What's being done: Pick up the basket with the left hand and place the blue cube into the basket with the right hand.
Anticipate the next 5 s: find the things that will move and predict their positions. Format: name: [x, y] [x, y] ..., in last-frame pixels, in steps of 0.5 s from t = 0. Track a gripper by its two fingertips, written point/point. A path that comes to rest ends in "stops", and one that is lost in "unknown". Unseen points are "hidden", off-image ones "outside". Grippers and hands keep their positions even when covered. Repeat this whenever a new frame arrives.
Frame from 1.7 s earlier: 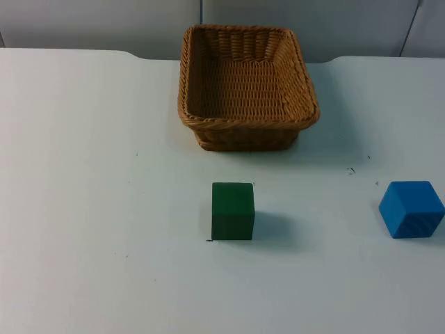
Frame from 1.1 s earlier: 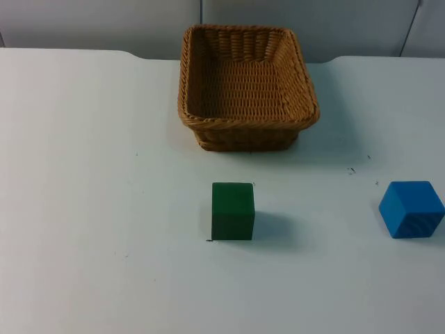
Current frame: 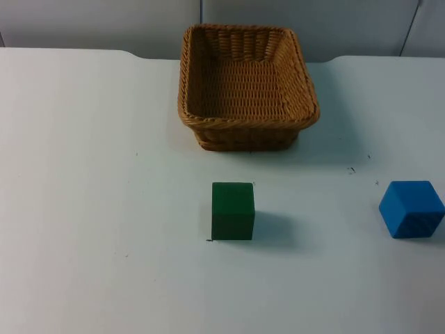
brown wicker basket: [248, 88] [248, 88] [248, 88] [248, 88] [248, 88] [251, 90] [251, 44] [219, 18] [159, 66] [103, 127] [102, 140]
left gripper: outside [50, 31]/[115, 11] [80, 53]/[142, 35] [131, 91]/[187, 76] [175, 120]/[221, 108] [190, 114]/[209, 107] [188, 66]/[197, 62] [152, 46]/[161, 42] [78, 98]/[89, 93] [8, 161]/[20, 155] [6, 174]/[18, 169]

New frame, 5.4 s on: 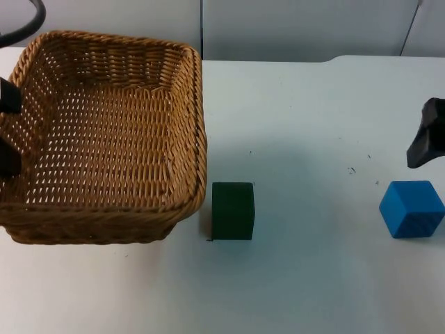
blue cube: [412, 209] [412, 209] [411, 210] [411, 210] [410, 211] [416, 193] [403, 130] [360, 0] [188, 22] [114, 74] [116, 111]
right gripper: [411, 164]/[444, 170] [386, 176]/[444, 182] [373, 185]/[444, 191] [380, 189]/[442, 195] [386, 193]/[439, 198] [393, 174]/[443, 181] [398, 164]/[444, 170] outside outside [87, 57]/[144, 51] [91, 99]/[145, 90]

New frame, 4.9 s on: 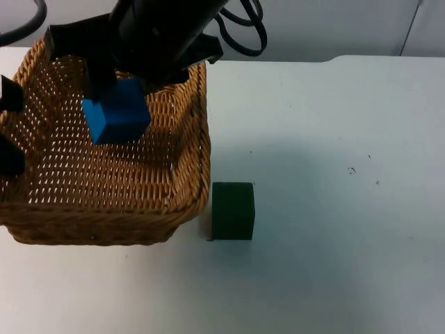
brown wicker basket: [104, 138] [104, 138] [104, 136] [101, 133] [95, 141] [87, 156] [88, 144] [86, 160] [85, 164] [84, 168] [84, 168]
blue cube: [116, 111] [115, 111] [99, 115] [94, 111] [88, 120] [82, 137] [86, 126] [85, 143] [83, 147] [83, 151] [83, 151]
left gripper: [8, 172]/[22, 167] [8, 172]/[22, 167] [8, 170]/[22, 165] [6, 167]/[19, 162] [3, 174]/[16, 169] [1, 186]/[13, 181] [7, 172]/[19, 168] [7, 190]/[19, 185] [2, 190]/[22, 182] [0, 143]/[20, 131] [0, 75]/[5, 61]
right gripper: [91, 99]/[145, 90] [90, 99]/[145, 90] [65, 99]/[143, 93] [83, 46]/[161, 35] outside outside outside outside outside outside outside

